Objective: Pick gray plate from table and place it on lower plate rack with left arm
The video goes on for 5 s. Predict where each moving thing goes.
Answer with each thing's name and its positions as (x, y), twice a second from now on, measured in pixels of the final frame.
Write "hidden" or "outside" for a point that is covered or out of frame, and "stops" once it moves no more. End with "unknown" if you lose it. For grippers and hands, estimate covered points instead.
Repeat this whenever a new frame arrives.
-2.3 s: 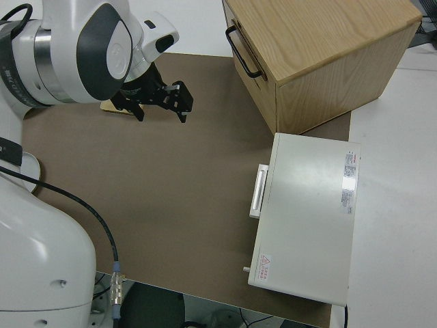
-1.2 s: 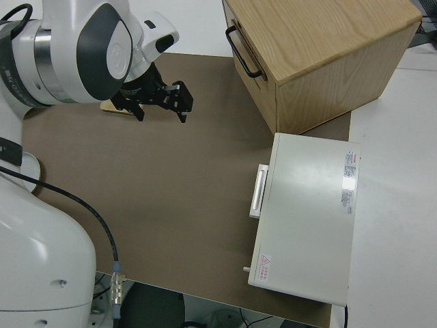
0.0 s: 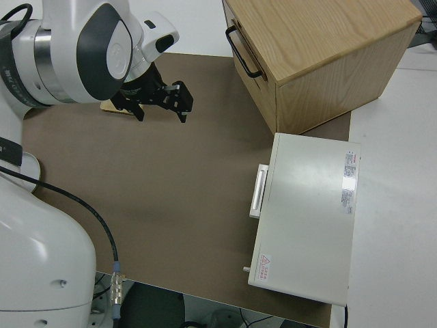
gray plate: (13, 176) (13, 176) (13, 176) (13, 176) (13, 177) (14, 181) (15, 186) hidden hidden hidden hidden

